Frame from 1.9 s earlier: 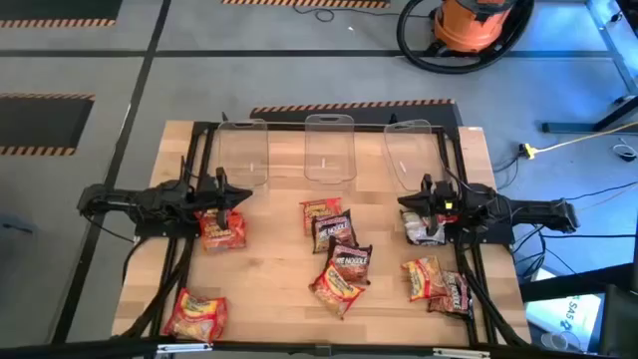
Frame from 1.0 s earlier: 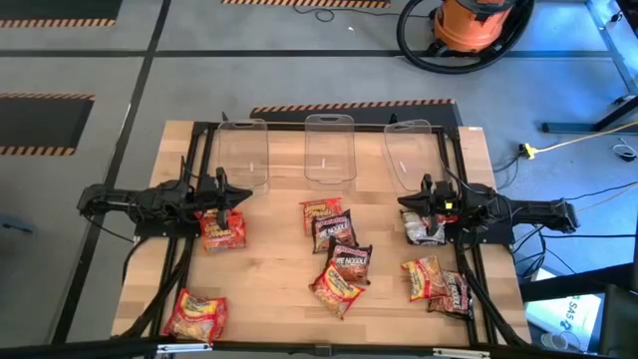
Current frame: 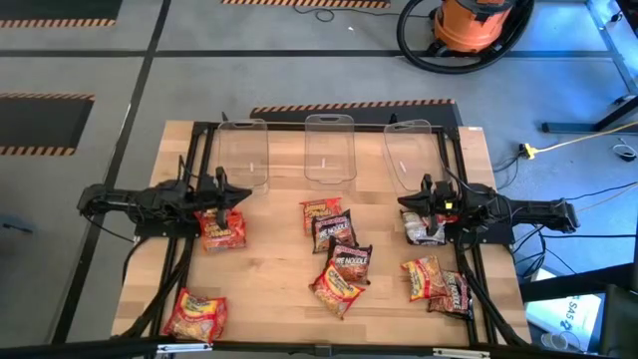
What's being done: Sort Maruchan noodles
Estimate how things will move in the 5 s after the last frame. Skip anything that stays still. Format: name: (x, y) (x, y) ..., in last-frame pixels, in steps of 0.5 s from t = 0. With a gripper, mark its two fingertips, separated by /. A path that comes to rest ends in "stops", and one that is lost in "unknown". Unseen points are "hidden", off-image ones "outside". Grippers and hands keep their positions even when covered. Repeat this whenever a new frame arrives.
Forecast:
robot's left gripper: (252, 192)/(252, 192) (246, 181)/(246, 181) (259, 185)/(259, 185) (291, 197)/(292, 197) (300, 213)/(300, 213) (312, 233)/(312, 234) (318, 246)/(318, 246) (322, 241)/(322, 241) (330, 240)/(330, 240) (325, 243)/(325, 244) (320, 238)/(320, 238)
robot's right gripper: (398, 201)/(398, 201) (398, 201)/(398, 201) (404, 181)/(404, 181) (392, 185)/(392, 185) (372, 202)/(373, 194) (352, 226)/(355, 214) (347, 232)/(350, 222) (338, 235)/(339, 225) (335, 242)/(335, 231) (336, 236)/(335, 234) (339, 223)/(339, 220)

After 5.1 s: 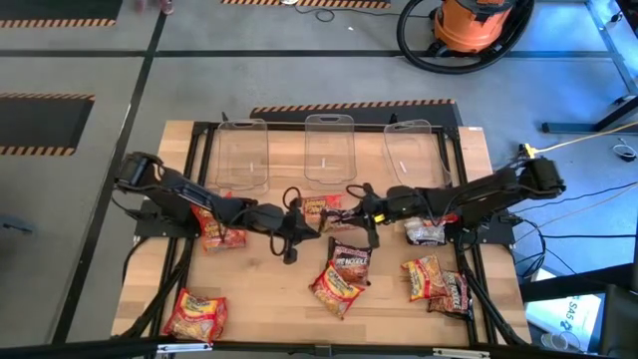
black noodle packet: (339, 219) (341, 216) (340, 216) (336, 212) (330, 207) (330, 204) (333, 203) (332, 203) (328, 203) (325, 203) (321, 201)
robot's left gripper: (321, 235)/(321, 235) (325, 216)/(325, 217) (324, 195)/(327, 208) (323, 202)/(325, 217) (323, 202)/(326, 216) (323, 203)/(325, 211) (324, 202)/(324, 206) (322, 203)/(323, 206) (322, 203)/(323, 205) (322, 202)/(323, 206) (310, 202)/(311, 210)
robot's right gripper: (341, 220)/(341, 217) (344, 216)/(344, 213) (345, 216)/(344, 213) (344, 209)/(344, 206) (332, 208)/(332, 204) (328, 205)/(329, 202) (336, 213)/(336, 195) (342, 204)/(343, 183) (331, 215)/(331, 195) (329, 211)/(329, 203) (329, 203)/(328, 200)

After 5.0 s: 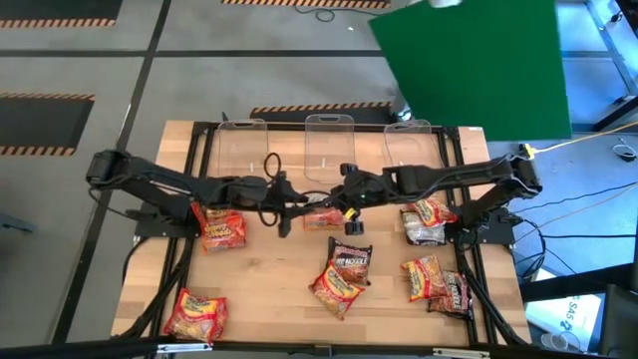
black noodle packet: (321, 201) (315, 154) (321, 142) (327, 131) stops
robot's left gripper: (310, 202)/(311, 210) (292, 209)/(293, 217) (291, 211)/(292, 218) (291, 211)/(292, 219) (291, 211)/(292, 218) (291, 211)/(292, 218) (291, 209)/(292, 217) (292, 214)/(293, 222) (304, 239)/(303, 247) (316, 256)/(316, 264) (316, 258)/(315, 266)
robot's right gripper: (329, 203)/(328, 200) (331, 153)/(332, 152) (330, 101)/(330, 100) (330, 118)/(330, 117) (330, 132)/(330, 130) (328, 136)/(330, 130) (337, 133)/(340, 123) (350, 188)/(351, 175) (357, 235)/(358, 223) (349, 239)/(352, 226) (344, 253)/(349, 236)

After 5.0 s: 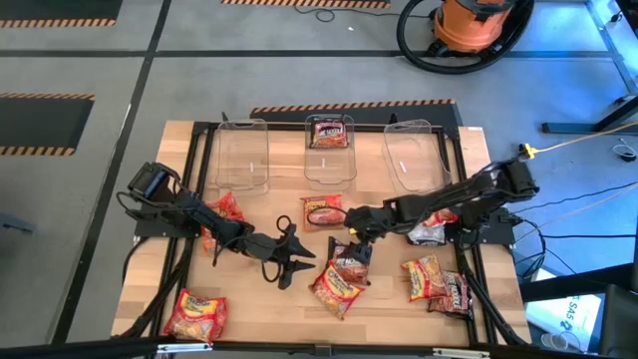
black noodle packet: (349, 261) (349, 261) (348, 261) (337, 229) (325, 196) (323, 155) (326, 138) (329, 140) stops
robot's left gripper: (316, 258)/(315, 266) (315, 259)/(315, 268) (315, 258)/(315, 266) (305, 257)/(304, 265) (300, 257)/(299, 265) (301, 254)/(300, 263) stops
robot's right gripper: (344, 253)/(349, 236) (345, 269)/(349, 254) (345, 266)/(346, 260) (343, 255)/(343, 254) (332, 209)/(332, 207) (327, 145)/(327, 143) (332, 133)/(332, 131) (332, 143)/(333, 139) (335, 146)/(336, 133) (369, 194)/(370, 181) (400, 237)/(405, 226)

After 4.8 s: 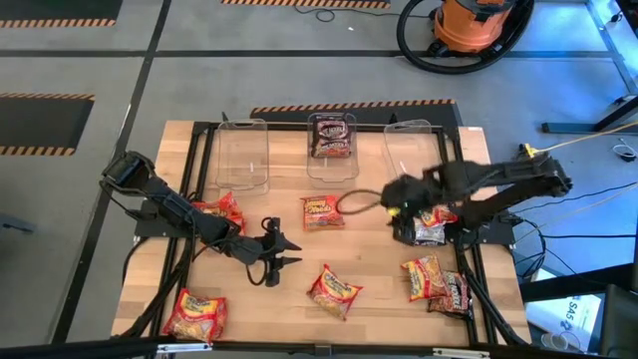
silver and black noodle packet: (424, 227) (424, 227) (424, 227) (424, 226) (417, 233) (393, 246) (371, 257) (368, 260) (370, 257) stops
robot's left gripper: (302, 251)/(302, 259) (302, 249)/(302, 258) (302, 248)/(303, 257) (302, 248)/(303, 257) (302, 248)/(303, 257) (303, 248)/(303, 257) (306, 239)/(308, 249) (329, 247)/(329, 261) (351, 256)/(349, 270) (356, 252)/(352, 265) (356, 248)/(353, 261)
robot's right gripper: (388, 226)/(390, 213) (402, 238)/(410, 230) (400, 234)/(409, 227) (404, 231)/(412, 224) (409, 227)/(409, 227) (367, 246)/(367, 246) (345, 252)/(345, 252) (385, 256)/(388, 245) (390, 258)/(396, 248) (384, 263)/(390, 255) (377, 262)/(385, 251)

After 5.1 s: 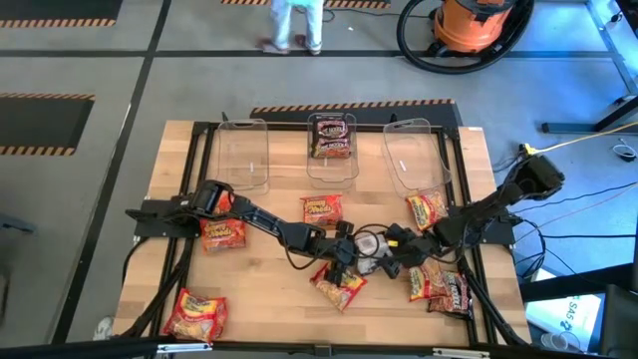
silver and black noodle packet: (368, 253) (365, 252) (355, 241) (350, 239) (349, 242) (346, 243) (338, 234) (328, 223) (330, 224) (331, 228) (331, 231)
robot's left gripper: (356, 248)/(353, 261) (353, 245)/(350, 258) (325, 230)/(323, 242) (335, 232)/(335, 244) (341, 237)/(340, 249) (342, 248)/(342, 249) (321, 239)/(321, 239) (316, 231)/(316, 231) (317, 231)/(317, 231) stops
robot's right gripper: (373, 262)/(381, 251) (368, 261)/(369, 258) (362, 247)/(362, 247) (353, 243)/(353, 242) (352, 246)/(352, 246) (352, 246)/(351, 243) (370, 242)/(368, 230) (349, 236)/(348, 219) (333, 241)/(334, 215) (328, 241)/(330, 214) (326, 245)/(326, 226)

